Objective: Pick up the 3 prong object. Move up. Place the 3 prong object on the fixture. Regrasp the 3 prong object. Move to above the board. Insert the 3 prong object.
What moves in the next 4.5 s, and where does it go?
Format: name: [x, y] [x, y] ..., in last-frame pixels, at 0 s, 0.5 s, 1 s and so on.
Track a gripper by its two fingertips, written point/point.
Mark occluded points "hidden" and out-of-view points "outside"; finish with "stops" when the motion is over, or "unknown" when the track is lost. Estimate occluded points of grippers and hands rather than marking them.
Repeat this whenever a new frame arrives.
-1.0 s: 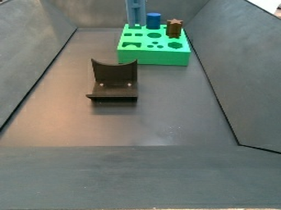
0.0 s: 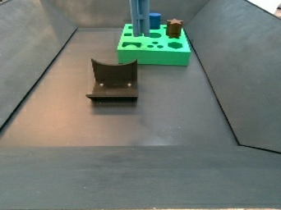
blue three-prong object: [140, 12] [137, 13] [140, 14] [143, 16] [144, 18] [146, 20] [151, 21] [154, 21] [156, 22] [154, 27]
gripper: outside outside outside outside/[145, 3] [142, 0]/[147, 4] [144, 5]/[150, 8] [148, 5]/[154, 9] [152, 7]/[157, 10] [153, 7]/[160, 10] [153, 14]/[160, 16]

